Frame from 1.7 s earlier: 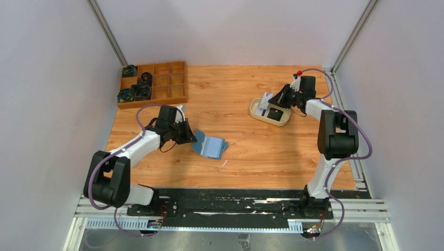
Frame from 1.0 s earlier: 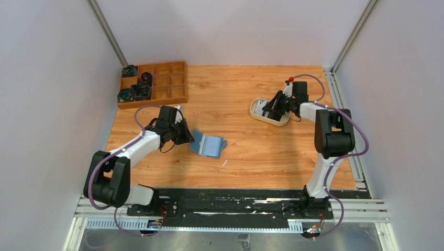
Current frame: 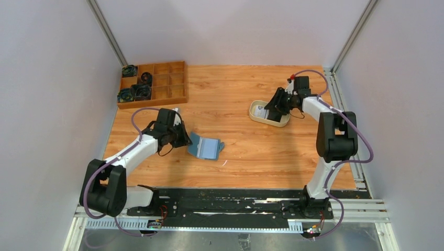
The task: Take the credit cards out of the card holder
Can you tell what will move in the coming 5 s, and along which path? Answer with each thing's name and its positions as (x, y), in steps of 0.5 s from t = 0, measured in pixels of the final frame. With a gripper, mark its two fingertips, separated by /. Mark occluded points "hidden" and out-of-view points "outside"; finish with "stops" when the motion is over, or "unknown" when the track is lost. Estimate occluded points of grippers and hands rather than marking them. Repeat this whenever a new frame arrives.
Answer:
robot's right gripper: (265, 107)/(270, 111) (232, 106)/(243, 104) (212, 145)/(223, 138) (215, 149)/(223, 145) (220, 152)/(225, 150) (223, 151)/(224, 151) (227, 151)/(233, 149) (232, 153)/(237, 152) (231, 156)/(236, 156) (229, 155)/(231, 155) (231, 151)/(233, 151)

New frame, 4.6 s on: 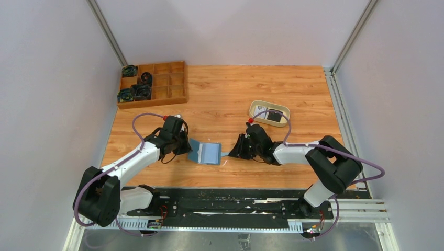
blue card holder: (205, 153) (205, 153) (205, 153) (205, 153) (209, 152) (215, 153) (218, 153) (216, 152) (214, 150) stops
robot's left gripper: (191, 150)/(191, 150) (191, 150)/(191, 150) (191, 150)/(191, 150) (191, 150)/(191, 150) (196, 149)/(197, 148) (209, 151)/(216, 150) (213, 152)/(221, 149) (210, 150)/(218, 147) (210, 150)/(210, 150) stops
robot's right gripper: (229, 154)/(231, 155) (231, 150)/(233, 151) (230, 150)/(232, 150) (231, 149)/(231, 149) (229, 144)/(229, 144) (229, 146)/(229, 146) (228, 146)/(228, 146) (225, 142)/(225, 142) (214, 143)/(214, 143) (211, 147)/(211, 147) (211, 147)/(211, 147)

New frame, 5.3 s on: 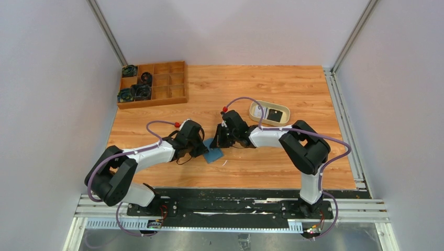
robot's left gripper: (208, 150)/(208, 150) (208, 150)/(208, 150) (208, 150)/(208, 150) (208, 150)/(208, 150) (208, 150)/(208, 150) (207, 150)/(207, 150) (203, 144)/(204, 143) (196, 157)/(198, 156) (196, 156)/(201, 153) (198, 154)/(203, 149) (203, 151)/(203, 150)

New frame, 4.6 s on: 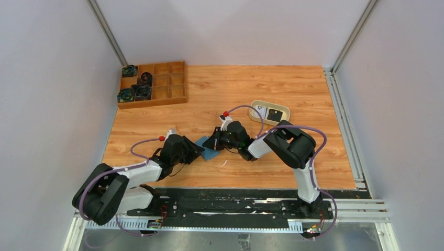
robot's left gripper: (199, 154)/(204, 149) (203, 150)/(203, 150) (204, 150)/(204, 150) stops
robot's right gripper: (204, 146)/(204, 146) (206, 145)/(206, 145) (214, 146)/(214, 146) (213, 144)/(213, 144) (210, 141)/(210, 141) (209, 140)/(211, 140) (212, 133)/(219, 130) (214, 146)/(221, 141) (212, 143)/(220, 138) (213, 142)/(217, 140) (215, 141)/(216, 140)

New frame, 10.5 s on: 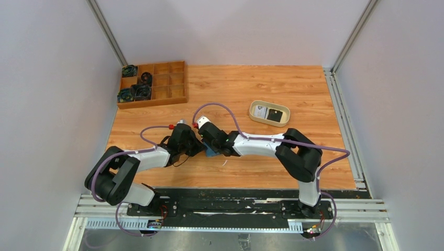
robot's right gripper: (214, 144)/(216, 142) (213, 142)/(213, 142) (212, 143)/(212, 143) (210, 142)/(210, 142) (208, 143)/(208, 143) (209, 139)/(215, 135) (216, 140)/(217, 139) (215, 141)/(219, 139) (214, 141)/(218, 139) (213, 138)/(219, 136) (223, 135)/(229, 136)

